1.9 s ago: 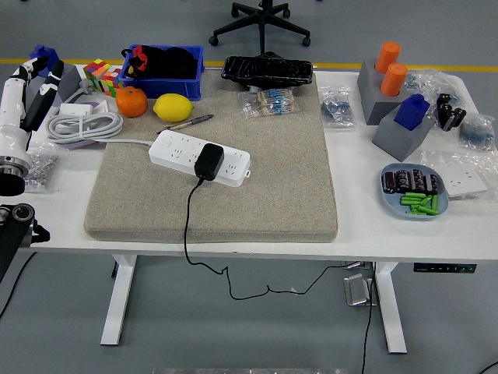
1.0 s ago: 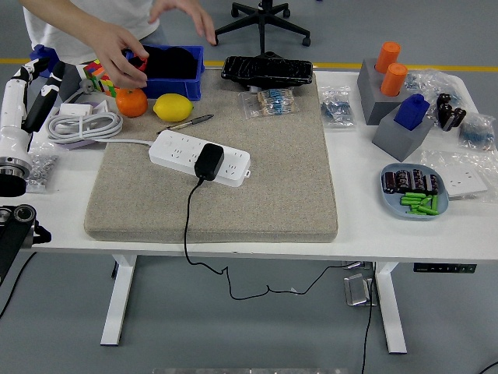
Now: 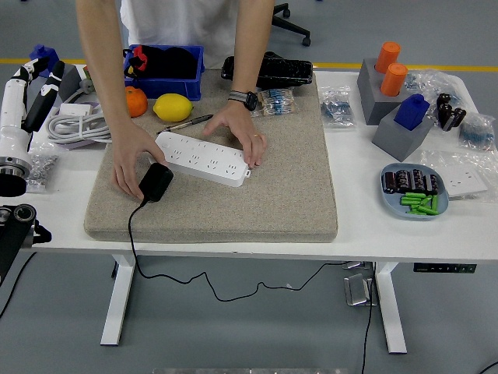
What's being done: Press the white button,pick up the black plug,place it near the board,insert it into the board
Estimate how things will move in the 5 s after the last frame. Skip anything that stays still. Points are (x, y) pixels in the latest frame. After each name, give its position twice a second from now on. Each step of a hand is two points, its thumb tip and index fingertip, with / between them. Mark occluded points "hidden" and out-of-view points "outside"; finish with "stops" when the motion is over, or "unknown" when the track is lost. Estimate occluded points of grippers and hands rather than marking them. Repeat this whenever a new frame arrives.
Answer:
black plug: (156, 182) (156, 183) (156, 183) (156, 183) (156, 183) (156, 183) (156, 183) (156, 183) (159, 181) (163, 179) (167, 172)
white and black robot hand: (61, 63)/(48, 58) (62, 64)/(49, 60) (74, 72)/(61, 67) (133, 124)/(106, 99) (160, 174)/(138, 138) (166, 184)/(143, 149) (172, 190)/(146, 158) (170, 198)/(148, 164) (171, 196)/(152, 162) (173, 194)/(156, 165) (175, 188)/(159, 161)
human hand on the left: (166, 164)/(142, 197) (142, 58)/(136, 82) (124, 9)/(121, 22) (122, 46)/(108, 49) (123, 62)/(105, 65) stops
human hand on the right: (205, 135)/(247, 162) (231, 143)/(251, 165) (241, 146)/(252, 166) stops

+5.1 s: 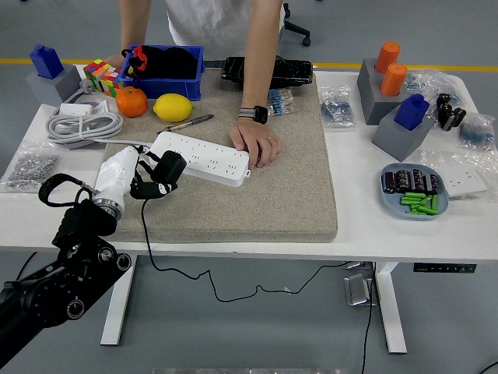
black plug: (168, 170) (173, 159) (187, 154) (200, 156) (204, 158) (200, 156) (190, 155) (187, 153) (188, 154) (189, 156) (183, 157)
white and black robot hand: (176, 186)/(160, 160) (181, 178)/(164, 151) (194, 172)/(179, 147) (206, 173)/(192, 148) (210, 174)/(196, 150) (206, 172)/(191, 149) (195, 171)/(181, 149) (192, 169)/(177, 147) (193, 171)/(177, 149) (193, 175)/(178, 152) (185, 175)/(172, 150)
human hand on the left: (123, 62)/(105, 65) (123, 62)/(105, 65) (123, 62)/(105, 65) (123, 62)/(105, 65) (123, 62)/(105, 65) (123, 62)/(105, 65) (123, 62)/(105, 65) (123, 62)/(105, 65) (123, 62)/(105, 65) (146, 3)/(138, 9) (177, 131)/(153, 140)

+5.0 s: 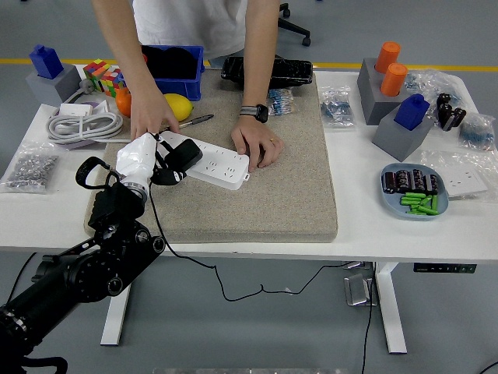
white and black robot hand: (185, 175)/(172, 150) (185, 178)/(173, 153) (185, 183)/(171, 159) (192, 178)/(175, 156) (195, 178)/(173, 155) (191, 184)/(172, 159) (192, 182)/(172, 157) (203, 171)/(170, 143) (204, 164)/(169, 138) (191, 164)/(165, 133) (181, 161)/(160, 120)
human hand on the left: (177, 131)/(153, 140) (189, 130)/(155, 140) (191, 131)/(156, 143) (178, 115)/(154, 136) (173, 111)/(152, 130) (162, 104)/(146, 122) (162, 105)/(148, 122) (163, 107)/(148, 125) (176, 115)/(151, 140) (178, 117)/(156, 136) (177, 115)/(157, 138)
human hand on the right: (242, 153)/(251, 171) (241, 164)/(255, 173) (244, 158)/(251, 178) (239, 161)/(251, 181) (238, 161)/(251, 181) (238, 161)/(251, 181) (238, 161)/(251, 181) (239, 161)/(252, 179) (240, 160)/(252, 174) (237, 161)/(252, 180) (237, 161)/(252, 180)

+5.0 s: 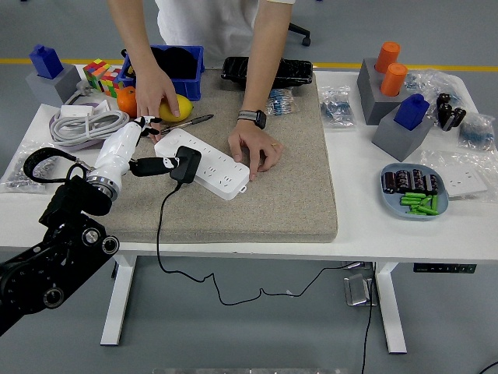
white and black robot hand: (181, 161)/(160, 120) (173, 164)/(179, 145) (181, 173)/(183, 151) (186, 177)/(188, 153) (190, 178)/(191, 149) (195, 176)/(198, 148) (204, 168)/(208, 147) (192, 161)/(197, 128) (162, 146)/(165, 118) (155, 151)/(163, 136) (162, 151)/(172, 140)
human hand on the left: (177, 115)/(157, 138) (179, 115)/(157, 134) (178, 115)/(158, 135) (177, 115)/(158, 135) (175, 115)/(157, 137) (173, 115)/(156, 137) (173, 115)/(156, 137) (166, 102)/(149, 123) (113, 30)/(108, 37) (114, 41)/(100, 44) (128, 61)/(109, 65)

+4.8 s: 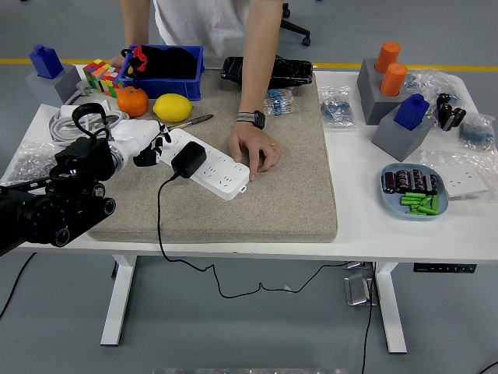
white and black robot hand: (160, 153)/(170, 141) (165, 148)/(175, 139) (167, 149)/(176, 140) (168, 148)/(176, 140) (168, 146)/(176, 140) (167, 148)/(174, 141) (166, 147)/(173, 140) (165, 139)/(174, 134) (159, 117)/(171, 111) (140, 93)/(119, 71) (93, 82)/(75, 68)
human hand on the left: (128, 61)/(109, 65) (128, 61)/(109, 65) (128, 61)/(109, 65) (128, 61)/(109, 65) (128, 61)/(109, 65) (128, 61)/(109, 65) (128, 61)/(109, 65) (129, 53)/(114, 57) (113, 4)/(107, 9) (30, 10)/(23, 16) outside
human hand on the right: (237, 161)/(252, 180) (237, 161)/(252, 180) (237, 161)/(252, 180) (237, 161)/(252, 180) (237, 161)/(252, 180) (237, 161)/(252, 180) (237, 161)/(252, 180) (242, 143)/(254, 164) (200, 9)/(202, 34) outside outside

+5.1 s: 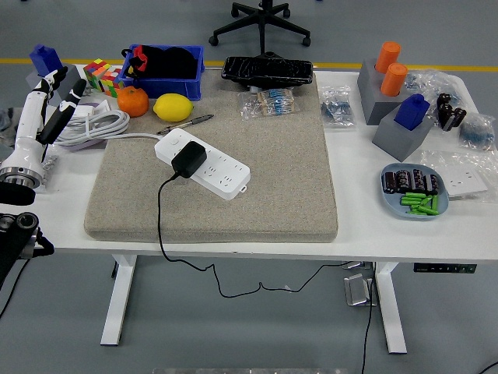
white and black robot hand: (82, 80)/(66, 69) (73, 80)/(56, 68) (65, 81)/(47, 68) (68, 88)/(52, 76) (67, 101)/(52, 91) (60, 100)/(45, 91) (51, 95)/(36, 86) (44, 92)/(29, 84) stops

